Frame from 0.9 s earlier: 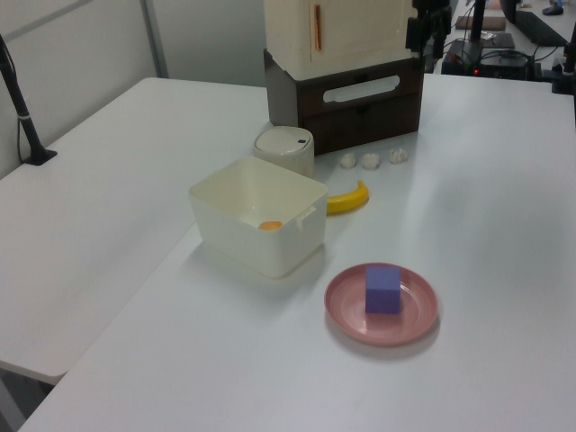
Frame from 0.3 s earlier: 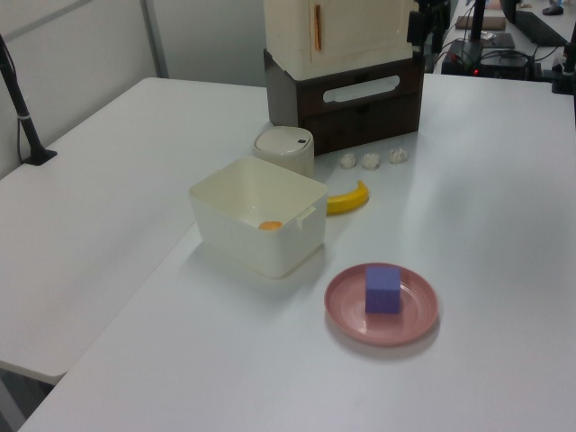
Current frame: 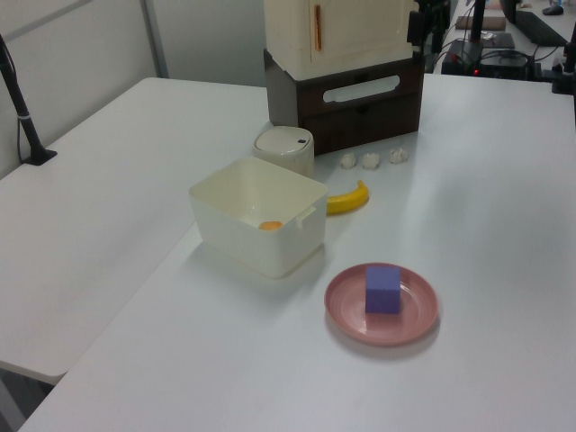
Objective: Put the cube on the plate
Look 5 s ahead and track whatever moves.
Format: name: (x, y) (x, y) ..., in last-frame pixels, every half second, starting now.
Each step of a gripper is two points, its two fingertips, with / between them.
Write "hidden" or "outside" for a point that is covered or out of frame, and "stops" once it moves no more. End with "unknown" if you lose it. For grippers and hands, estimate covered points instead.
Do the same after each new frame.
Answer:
purple cube: (383, 291) (383, 291) (383, 291) (383, 291) (383, 291) (383, 291) (383, 291) (383, 291) (382, 284) (380, 265) (385, 210)
gripper: (437, 54)/(419, 64) (435, 62)/(420, 72) (424, 87)/(414, 99) (430, 75)/(420, 87) (434, 69)/(424, 81) (426, 86)/(419, 99) (402, 148)/(403, 166) (385, 229)/(389, 257) (382, 277)/(386, 310) (381, 277)/(383, 298) (384, 178)/(380, 194)

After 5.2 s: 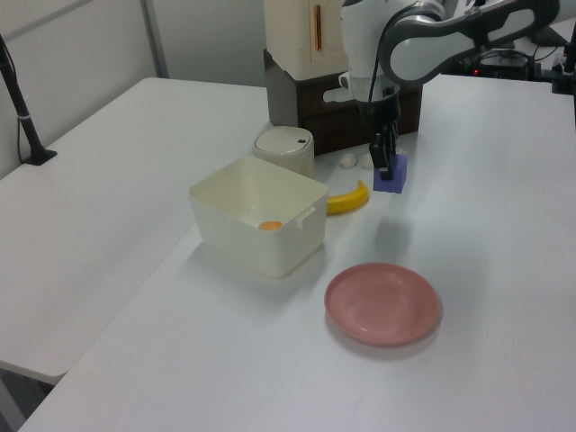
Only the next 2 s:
purple cube: (390, 173) (385, 176) (382, 225) (375, 286) (364, 283)
gripper: (393, 165)/(388, 179) (388, 166)/(384, 180) (385, 214)/(382, 233) (379, 268)/(374, 295) (366, 239)/(356, 272)

